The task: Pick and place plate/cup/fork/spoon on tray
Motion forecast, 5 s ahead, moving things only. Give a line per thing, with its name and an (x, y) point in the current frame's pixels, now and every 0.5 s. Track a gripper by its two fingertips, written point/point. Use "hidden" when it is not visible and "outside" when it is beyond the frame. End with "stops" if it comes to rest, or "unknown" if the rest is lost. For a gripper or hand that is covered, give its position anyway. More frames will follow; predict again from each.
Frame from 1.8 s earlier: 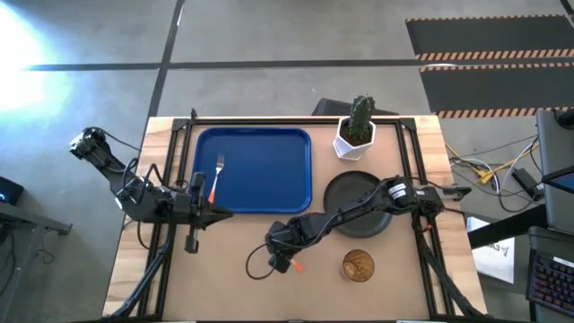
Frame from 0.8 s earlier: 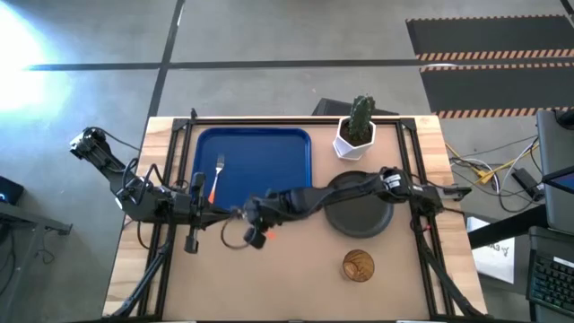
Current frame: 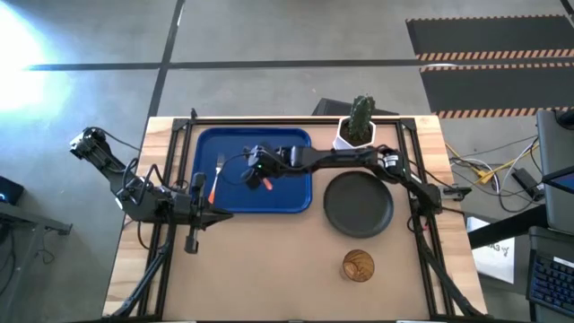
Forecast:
orange-handled spoon: (257, 170) (265, 171) (265, 172) (266, 174) (267, 176) (267, 178) (267, 178) hidden hidden (267, 178) (265, 179)
robot's left gripper: (231, 214)/(231, 214) (231, 216)/(231, 216) (231, 217)/(231, 217) (231, 217)/(231, 217) (231, 217)/(231, 217) (237, 202)/(237, 202) (272, 185)/(272, 185) (288, 186)/(288, 186) (275, 185)/(275, 185) (267, 182)/(267, 182) (270, 179)/(270, 179)
robot's right gripper: (255, 162)/(255, 162) (261, 165)/(261, 165) (258, 164)/(258, 164) (261, 170)/(261, 170) (254, 167)/(258, 165) (269, 129)/(269, 128) (328, 150)/(328, 150) (335, 151)/(335, 150) (334, 150)/(334, 150) (326, 151)/(326, 151) (326, 151)/(326, 150)

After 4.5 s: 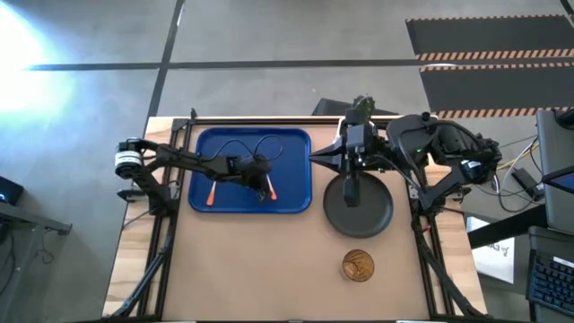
orange-handled spoon: (267, 178) (265, 179) (265, 179) hidden (253, 183) (248, 182) (242, 182) (238, 180) (231, 179) (224, 179) (223, 179)
robot's left gripper: (267, 182)/(267, 182) (270, 179)/(270, 179) (276, 179)/(276, 179) (264, 185)/(264, 185) (247, 187)/(247, 187) (247, 180)/(247, 180) (258, 178)/(258, 178) (253, 171)/(253, 171) (235, 173)/(235, 173) (224, 176)/(224, 176) (229, 180)/(229, 180)

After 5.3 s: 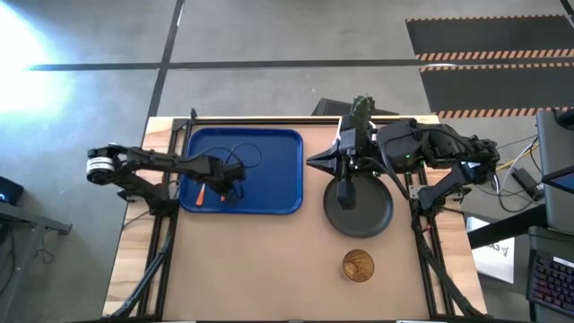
black plate: (358, 204) (358, 204) (358, 204) (358, 204) (358, 204) (358, 204) (358, 204) (358, 204) (358, 204) (355, 204) (320, 187)
robot's left gripper: (225, 187)/(225, 187) (223, 192)/(223, 192) (219, 196)/(219, 196) (238, 167)/(238, 167) (221, 152)/(221, 152) (216, 154)/(216, 154) stops
robot's right gripper: (322, 156)/(322, 156) (322, 155)/(322, 155) (322, 156)/(322, 156) (319, 169)/(319, 169) (321, 188)/(321, 187) (312, 213)/(316, 206) (321, 223)/(327, 213) (320, 225)/(328, 218) (316, 228)/(324, 222) (322, 224)/(322, 224) (294, 208)/(294, 208)

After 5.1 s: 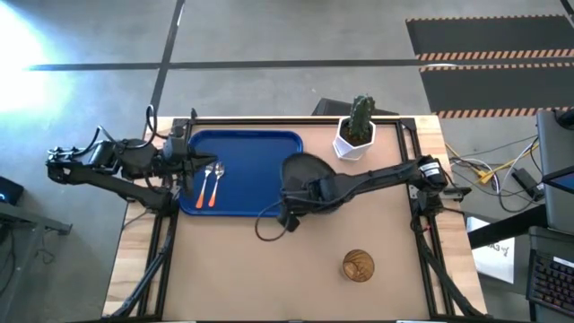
black plate: (311, 183) (274, 174) (269, 177) (263, 180) stops
robot's right gripper: (291, 202)/(291, 202) (262, 195)/(262, 195) (248, 216)/(248, 216) (247, 212)/(247, 212) (248, 209)/(248, 208) (248, 209)/(249, 207) (243, 214)/(245, 208) (242, 212)/(244, 204) (277, 212)/(278, 209) (289, 218)/(289, 218) (283, 218)/(283, 218)

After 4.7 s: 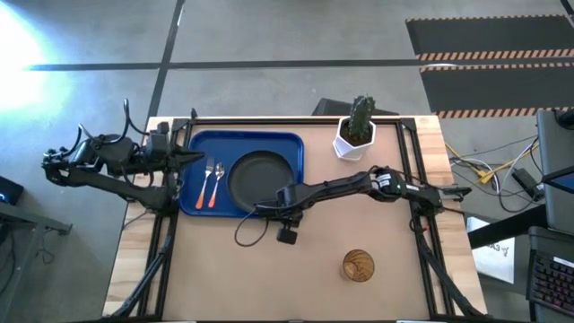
orange-handled spoon: (215, 185) (215, 185) (215, 185) (215, 185) (220, 188) (233, 198) (239, 204) (244, 209) stops
blue tray: (243, 174) (242, 172) (242, 172) (242, 172) (246, 175) (260, 183) (267, 190) (273, 197) stops
orange-handled fork: (205, 182) (205, 182) (205, 182) (205, 182) (209, 186) (222, 197) (227, 202) (233, 207) stops
black plate: (260, 182) (260, 180) (260, 180) (260, 180) (265, 182) (279, 190) (286, 198) (292, 206) stops
robot's right gripper: (286, 220)/(286, 219) (283, 219)/(283, 219) (282, 215)/(282, 215) (283, 210)/(283, 210) (286, 212)/(286, 212) (309, 218)/(309, 218) (313, 236)/(313, 236) (318, 245)/(318, 245) (317, 239)/(317, 239) (312, 222)/(312, 222) (343, 231)/(348, 226)

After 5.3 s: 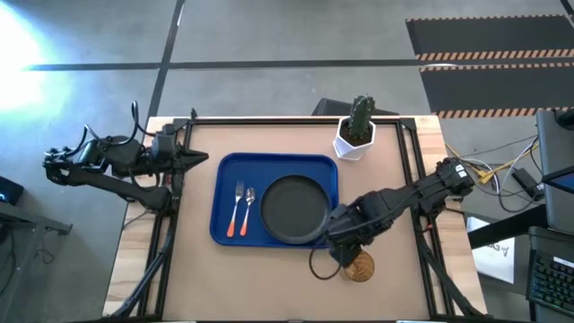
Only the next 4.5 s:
brown wooden cup: (357, 266) (357, 266) (357, 266) (353, 261) (327, 230) (293, 169) (315, 142) (334, 160) (324, 167) (313, 165)
robot's right gripper: (353, 250)/(359, 242) (363, 262)/(369, 255) (366, 260)/(372, 253) (361, 262)/(364, 258) (341, 227)/(341, 227) (304, 152)/(304, 152) (327, 131)/(327, 131) (337, 151)/(337, 151) (325, 161)/(325, 161) (314, 157)/(314, 157)

